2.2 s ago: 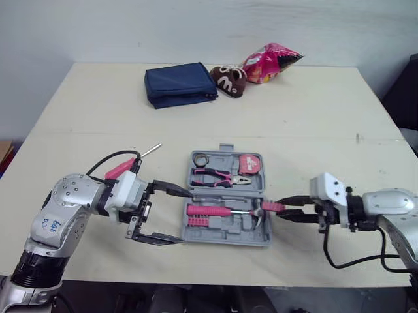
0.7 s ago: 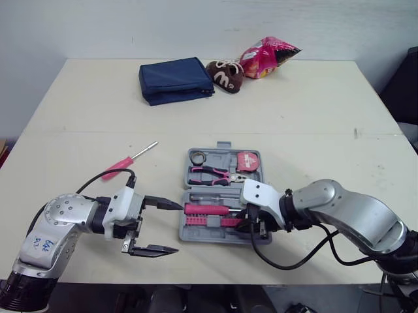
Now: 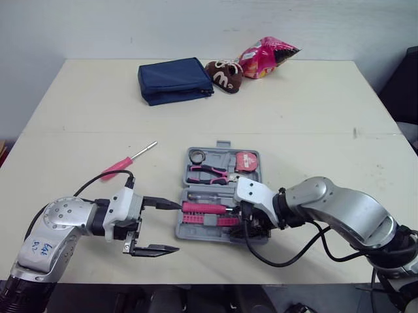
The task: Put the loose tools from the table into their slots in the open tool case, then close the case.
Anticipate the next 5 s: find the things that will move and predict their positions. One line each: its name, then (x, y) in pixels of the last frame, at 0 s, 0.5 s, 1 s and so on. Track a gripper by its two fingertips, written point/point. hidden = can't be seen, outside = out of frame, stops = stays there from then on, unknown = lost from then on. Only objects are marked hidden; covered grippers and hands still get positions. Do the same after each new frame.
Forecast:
pink-handled screwdriver: (128, 162) (128, 162) (128, 162) (128, 162) (128, 162) (128, 162) (127, 163) (129, 163) (146, 165) (172, 181) (200, 206)
left gripper: (183, 207)/(180, 249) (181, 203)/(179, 244) (179, 200)/(178, 240) (154, 194)/(158, 230) (68, 181)/(89, 203) (51, 166)/(75, 185) (92, 159)/(111, 177) (124, 158)/(136, 172) (145, 161)/(150, 172) (169, 177)/(171, 188) (194, 203)/(197, 213)
right gripper: (230, 211)/(227, 233) (230, 214)/(229, 226) (230, 218)/(231, 221) (252, 212)/(250, 220) (336, 180)/(324, 207) (362, 174)/(341, 204) (330, 165)/(310, 200) (310, 161)/(291, 198) (309, 169)/(292, 207) (308, 180)/(293, 219) (306, 192)/(294, 232)

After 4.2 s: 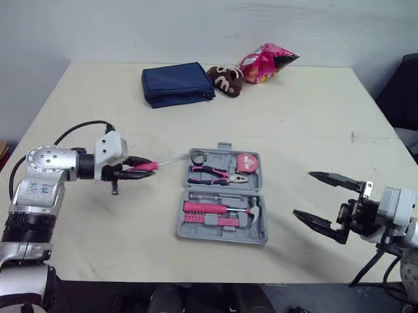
pink-handled screwdriver: (155, 166) (183, 191) (212, 216) (227, 230) (225, 226) (223, 224) (221, 223) (223, 227) (220, 227) stops
left gripper: (153, 162)/(156, 173) (179, 188)/(181, 198) (204, 214)/(207, 222) (217, 228)/(221, 236) (215, 225)/(218, 233) (213, 223)/(216, 231) (212, 221)/(215, 229) (216, 219)/(218, 233) (215, 206)/(213, 224) (217, 221)/(216, 224) (212, 213)/(211, 217)
right gripper: (308, 173)/(293, 211) (307, 185)/(294, 224) (306, 196)/(295, 237) (305, 203)/(294, 244) (304, 202)/(293, 243) (305, 204)/(294, 244) (305, 205)/(294, 246) (306, 201)/(294, 241) (308, 198)/(295, 237) (308, 195)/(293, 232) (307, 189)/(291, 223)

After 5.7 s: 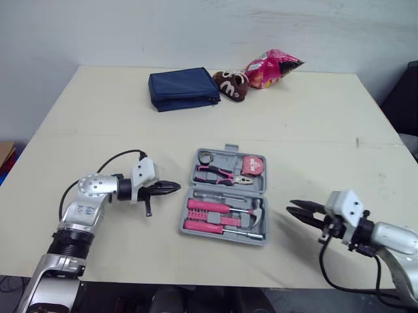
pink bit holder: (231, 222) (229, 219) (233, 230) (233, 234) (229, 233) (228, 232) (231, 225) (235, 217) (238, 213) (240, 219) hidden
pink-handled screwdriver: (222, 230) (219, 228) (224, 240) (224, 244) (221, 244) (219, 243) (223, 235) (227, 228) (231, 224) (233, 229) hidden
grey plastic tool case: (227, 197) (225, 195) (227, 204) (228, 208) (224, 207) (222, 205) (226, 195) (230, 184) (234, 179) (237, 197) (236, 219)
left gripper: (181, 185)/(181, 188) (194, 182)/(193, 185) (195, 192)/(193, 195) (168, 190)/(170, 198) (170, 171)/(184, 188) (182, 168)/(199, 182) (185, 161)/(199, 173) (187, 154)/(198, 163) (190, 151)/(198, 159) (190, 163)/(195, 179) (169, 172)/(175, 203)
right gripper: (289, 202)/(286, 209) (268, 194)/(268, 197) (261, 198)/(261, 200) (286, 202)/(283, 210) (291, 184)/(272, 192) (286, 179)/(263, 185) (282, 169)/(263, 173) (278, 158)/(264, 162) (276, 154)/(266, 157) (286, 175)/(275, 184) (301, 196)/(286, 221)

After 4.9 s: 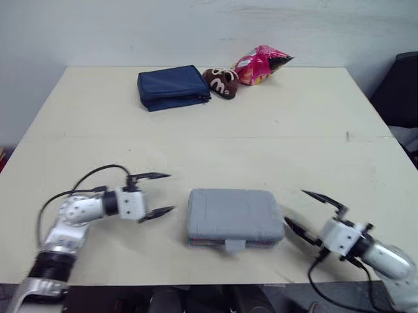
grey plastic tool case: (235, 218) (237, 219) (235, 214) (231, 207) (232, 202) (229, 200) (227, 200) (226, 200) (226, 200) (224, 200) (219, 199)
left gripper: (171, 175)/(176, 207) (162, 160)/(170, 185) (182, 176)/(185, 188) (197, 192)/(196, 195) (197, 171)/(196, 173) (227, 182)/(227, 185) (241, 191)/(240, 194) stops
right gripper: (301, 190)/(284, 217) (302, 220)/(293, 236) (279, 226)/(274, 235) (258, 220)/(258, 223) (283, 207)/(282, 210) (269, 212)/(268, 215) (255, 215)/(254, 218) (259, 221)/(258, 224) (255, 217)/(255, 220) (247, 212)/(246, 215) (241, 210)/(240, 214)

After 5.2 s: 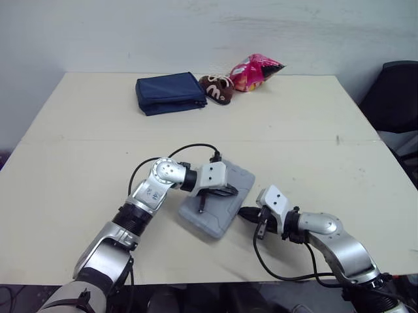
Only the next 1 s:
left gripper: (238, 190)/(238, 194) (171, 178)/(179, 193) (117, 168)/(132, 192)
right gripper: (238, 209)/(238, 213) (294, 184)/(285, 205) (338, 163)/(323, 198)

